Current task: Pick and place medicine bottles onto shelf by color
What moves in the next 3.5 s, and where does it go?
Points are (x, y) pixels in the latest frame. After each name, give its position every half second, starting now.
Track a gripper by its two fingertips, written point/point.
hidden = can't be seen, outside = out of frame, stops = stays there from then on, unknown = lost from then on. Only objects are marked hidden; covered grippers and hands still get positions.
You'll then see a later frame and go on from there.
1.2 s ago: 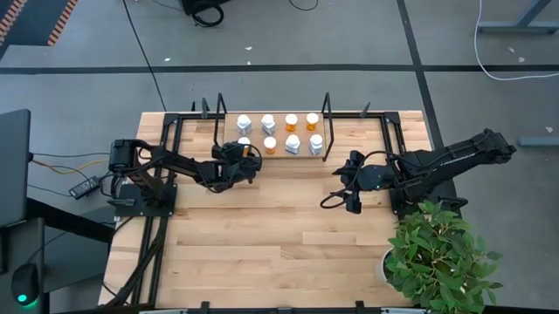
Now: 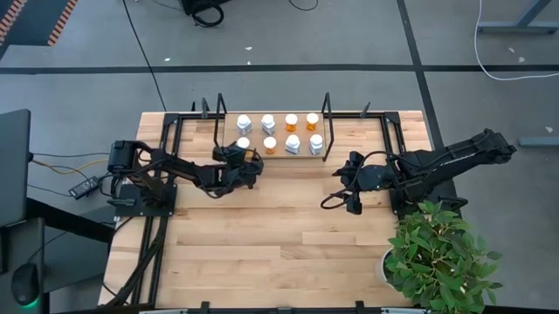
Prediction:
robot's left gripper: (237, 142)/(256, 149) (239, 147)/(258, 154) (246, 163)/(263, 173) (254, 175)/(255, 176) (236, 172)/(236, 172) (220, 177)/(220, 177) stops
robot's right gripper: (331, 195)/(332, 176) (331, 195)/(332, 176) (332, 195)/(334, 176) (327, 187)/(331, 172) (333, 174)/(333, 172) (342, 176)/(342, 176) (351, 179)/(351, 179) (350, 182)/(350, 181)

